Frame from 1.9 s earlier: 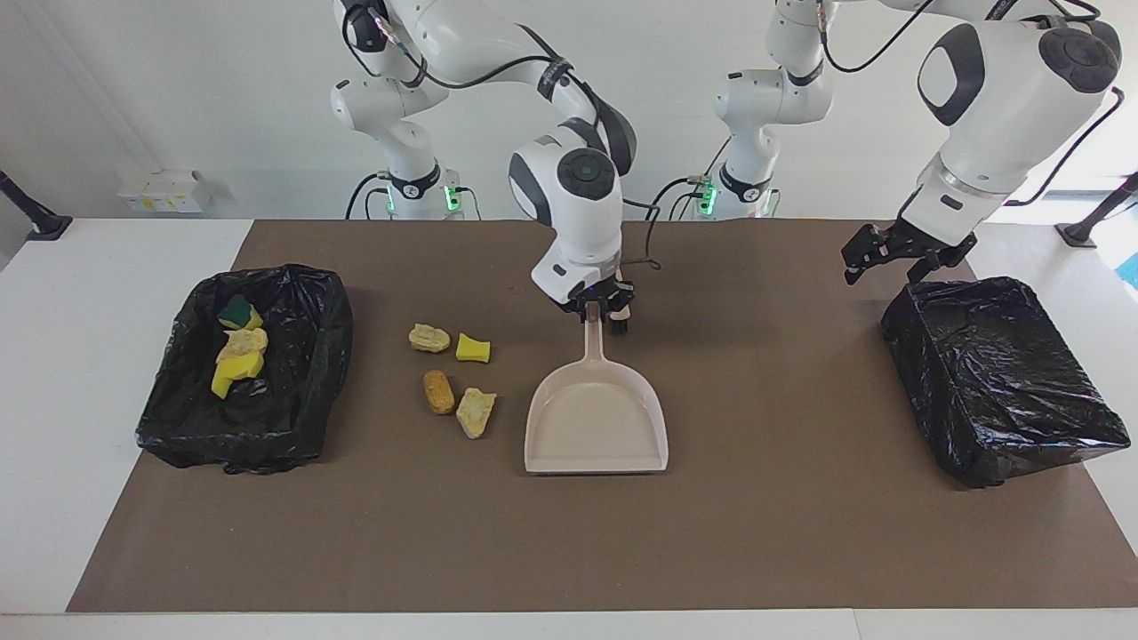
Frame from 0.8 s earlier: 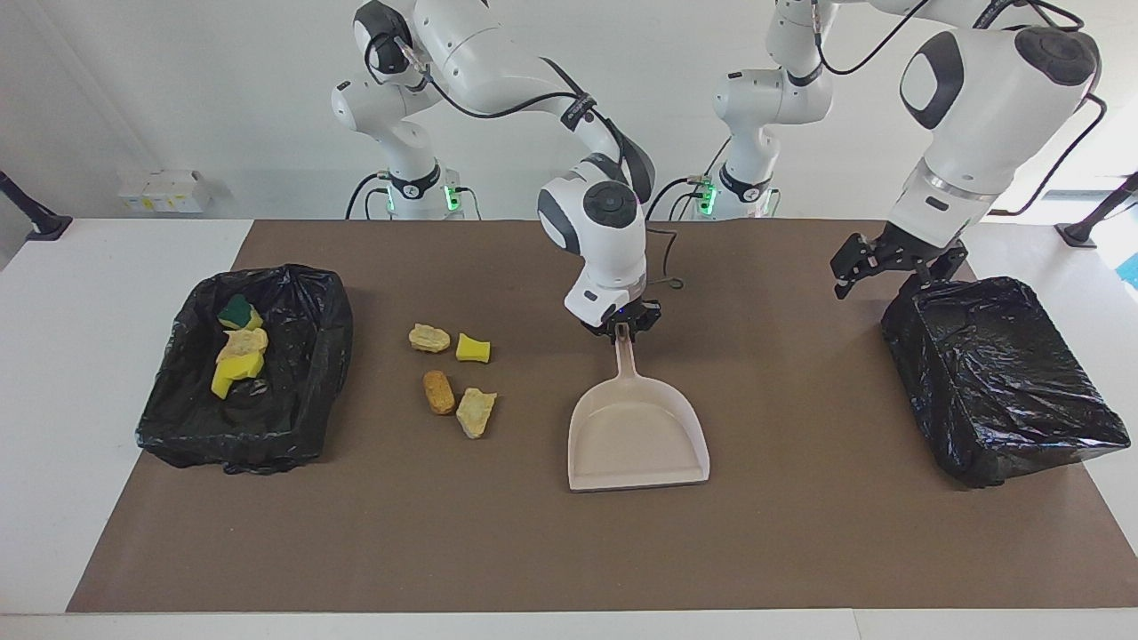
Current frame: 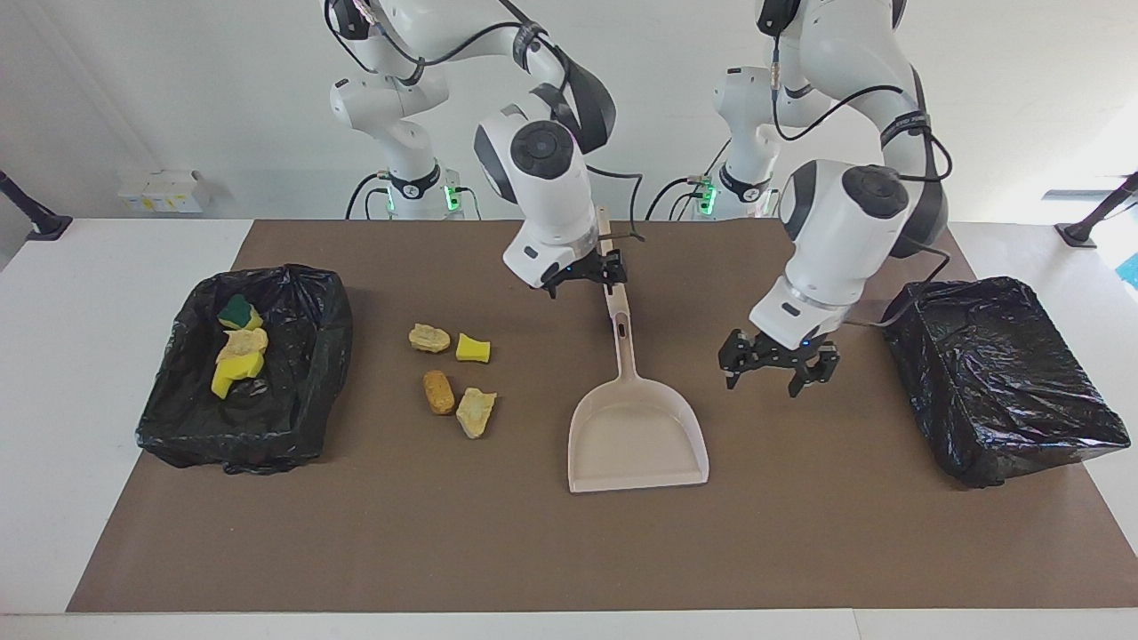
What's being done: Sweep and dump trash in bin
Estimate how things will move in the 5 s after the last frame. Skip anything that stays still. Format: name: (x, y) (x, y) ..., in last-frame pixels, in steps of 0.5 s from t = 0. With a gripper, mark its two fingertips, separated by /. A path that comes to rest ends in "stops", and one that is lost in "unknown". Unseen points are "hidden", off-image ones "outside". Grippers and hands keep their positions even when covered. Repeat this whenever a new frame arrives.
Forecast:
beige dustpan: (637, 427) (637, 427) (637, 427) (628, 433) (655, 443) (679, 438) (684, 434) (680, 437) (676, 434) (676, 434) (656, 383)
beige hand brush: (612, 272) (612, 272) (612, 272) (602, 276) (545, 276) (463, 305) (428, 336) (483, 339) (526, 324) (514, 324) (469, 313)
yellow and green sponge piece: (473, 348) (473, 348) (473, 348) (473, 348) (473, 348) (473, 348) (475, 347) (511, 342) (560, 341) stops
orange-brown nugget: (437, 391) (437, 391) (437, 391) (437, 391) (437, 391) (437, 391) (448, 389) (501, 381) (559, 377) stops
pale yellow wedge scrap: (475, 412) (475, 412) (475, 412) (475, 412) (475, 412) (475, 412) (481, 413) (498, 417) stops
small tan oval scrap: (429, 338) (429, 338) (429, 338) (429, 338) (429, 338) (429, 338) (442, 333) (469, 318) stops
robot's left gripper: (668, 385)/(722, 392) (616, 352)/(666, 358) (605, 340)/(648, 344) (618, 344)/(635, 346) (673, 356)/(691, 361) (731, 345)/(749, 354) (738, 354)/(753, 365) (731, 358)/(750, 373) (729, 360)/(743, 370) (763, 336)/(775, 350) (741, 327)/(746, 342)
robot's right gripper: (550, 248)/(599, 239) (585, 231)/(627, 225) (586, 238)/(620, 233) (595, 241)/(607, 239) (537, 223)/(550, 223) (425, 271)/(439, 272) (407, 298)/(420, 298) (481, 286)/(494, 286) (530, 274)/(542, 274) (457, 256)/(471, 258) (438, 253)/(450, 255)

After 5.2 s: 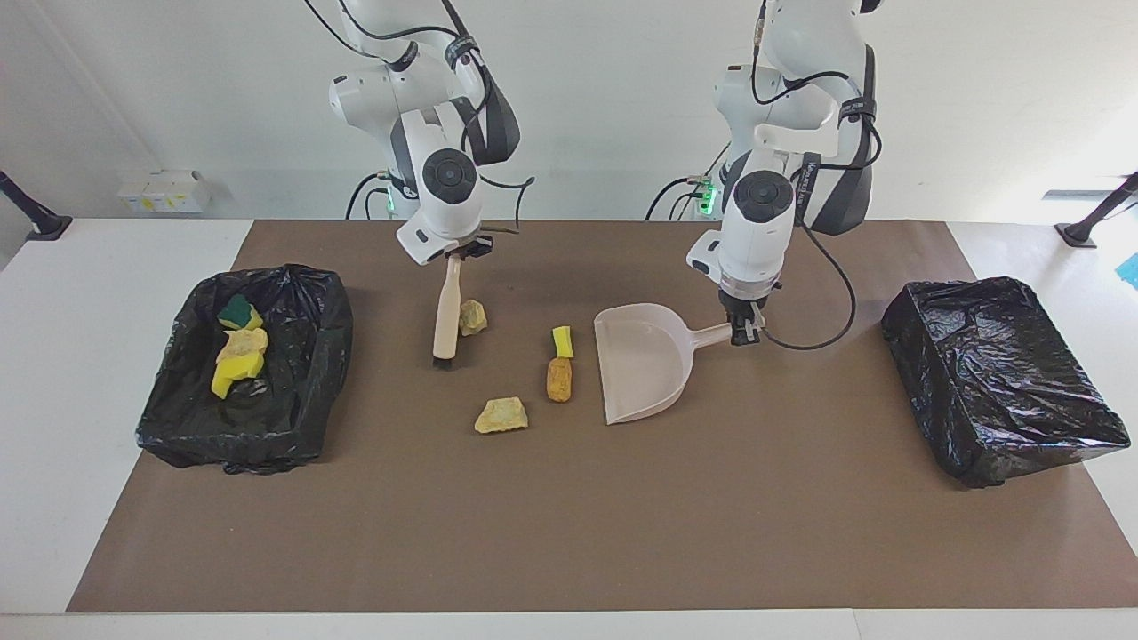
beige dustpan: (647, 359) (629, 354) (616, 347) (605, 349) (613, 351) (615, 353) (612, 354) (610, 355) (613, 356) (642, 344) (619, 322)
beige hand brush: (448, 308) (492, 309) (548, 303) (554, 303) (490, 352) (501, 356) (553, 330) (531, 315) (505, 306) (472, 290) (555, 286)
yellow and green sponge piece: (562, 341) (562, 341) (572, 341) (585, 349) (593, 354) (603, 351) (608, 344) (617, 339) (624, 339) (656, 329) (630, 308)
orange-brown nugget: (560, 379) (560, 379) (556, 377) (541, 376) (543, 381) (559, 362) (578, 332) (586, 327) (592, 327) (621, 315) (600, 297)
pale yellow wedge scrap: (501, 416) (501, 416) (501, 416) (501, 416) (503, 416) (535, 395) (582, 364) (596, 361) (603, 363) (634, 352) (612, 329)
small tan oval scrap: (471, 316) (507, 311) (555, 303) (541, 310) (536, 317) (536, 318) (535, 318) (532, 321) (533, 327) (536, 326) (582, 315)
robot's left gripper: (733, 329)/(737, 343) (711, 328)/(714, 342) (694, 325)/(697, 339) (681, 328)/(684, 341) (698, 329)/(703, 343) (696, 322)/(701, 336) (689, 321)/(695, 334) (686, 327)/(691, 341) (725, 327)/(730, 341) (710, 298)/(713, 311) (694, 292)/(699, 305)
robot's right gripper: (451, 255)/(463, 257) (499, 258)/(511, 259) (576, 248)/(587, 248) (563, 242)/(576, 241) (459, 302)/(473, 300) (451, 333)/(464, 330) (526, 285)/(538, 281) (528, 265)/(541, 262) (467, 239)/(479, 240) (496, 242)/(508, 243) (555, 236)/(567, 235)

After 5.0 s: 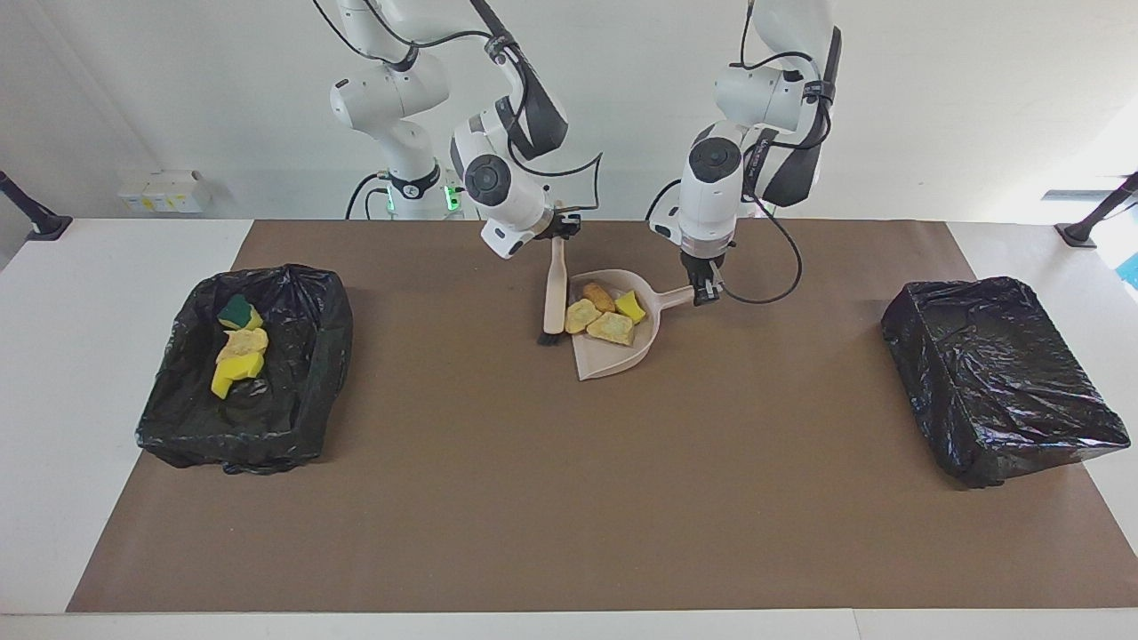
beige dustpan: (619, 322) (625, 328) (633, 337) (729, 334) (853, 327) (952, 315) (989, 318) (1040, 332) (1062, 328) (1042, 311) (931, 347)
beige hand brush: (555, 286) (560, 277) (551, 267) (566, 268) (587, 273) stops
yellow and green sponge piece: (629, 308) (644, 316) (654, 325) (752, 322) (878, 314) (977, 299) (1013, 300) (1053, 318) (1051, 332) hidden (1015, 352)
orange-brown nugget: (599, 297) (613, 300) (623, 305) (717, 297) (836, 286) (930, 276) (965, 279) (993, 301) (963, 326) (960, 327) hidden
pale yellow wedge scrap: (612, 329) (628, 338) (643, 349) (743, 348) (869, 344) (970, 330) (1006, 332) (1033, 356) (1010, 389) (1023, 401) (1024, 402)
small tan oval scrap: (581, 315) (603, 317) (620, 324) (716, 320) (838, 314) (933, 303) (967, 306) (988, 328) (953, 351) (953, 354) hidden
robot's left gripper: (694, 292)/(699, 305) (694, 309)/(699, 321) (728, 318)/(733, 331) (817, 311)/(825, 326) (953, 310)/(961, 326) (1062, 283)/(1074, 298) outside outside outside outside (1027, 273)/(1044, 286)
robot's right gripper: (554, 236)/(566, 235) (565, 231)/(577, 230) (533, 208)/(546, 208) (557, 215)/(570, 215) (584, 231)/(596, 230) (586, 229)/(597, 229) (573, 233)/(605, 231) (559, 255)/(602, 253) (496, 295)/(546, 297) (422, 301)/(480, 303) (310, 254)/(374, 258)

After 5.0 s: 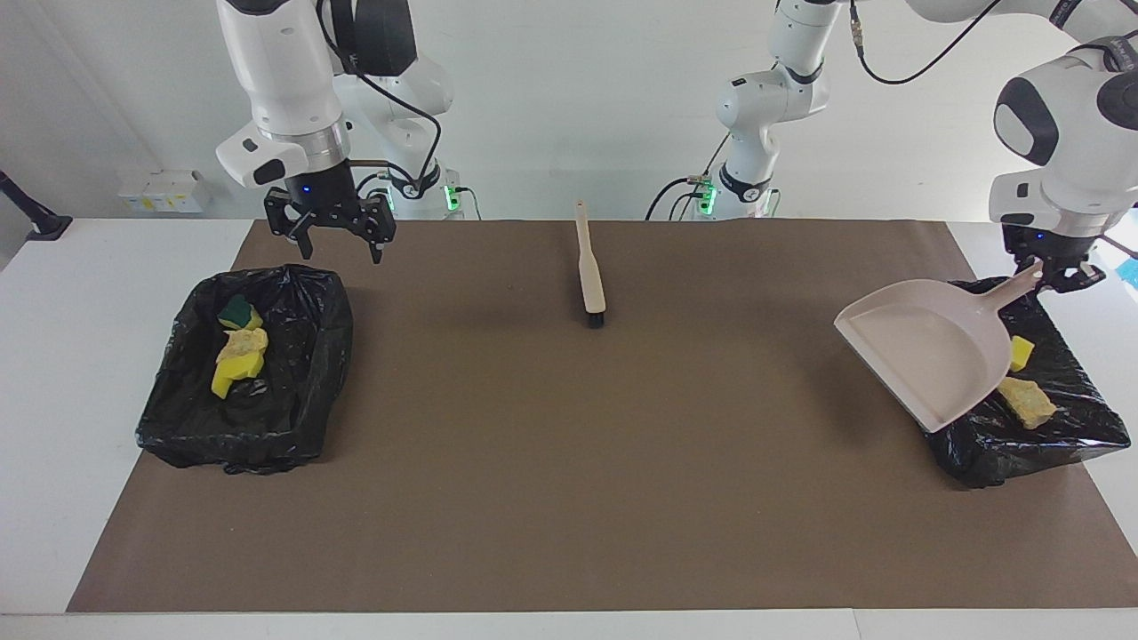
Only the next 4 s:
beige dustpan: (932, 347) (877, 379) (763, 432) (670, 423) (624, 418) (586, 419) stops
robot's left gripper: (1029, 272)/(1046, 286) (903, 312)/(921, 321) (768, 346)/(786, 350) (646, 332)/(663, 334) (579, 333)/(596, 334) (583, 338)/(613, 340) (664, 355)/(716, 350) (808, 340)/(865, 340) (886, 316)/(944, 318)
robot's right gripper: (311, 254)/(375, 259) (268, 223)/(327, 229) (240, 222)/(301, 229) stops

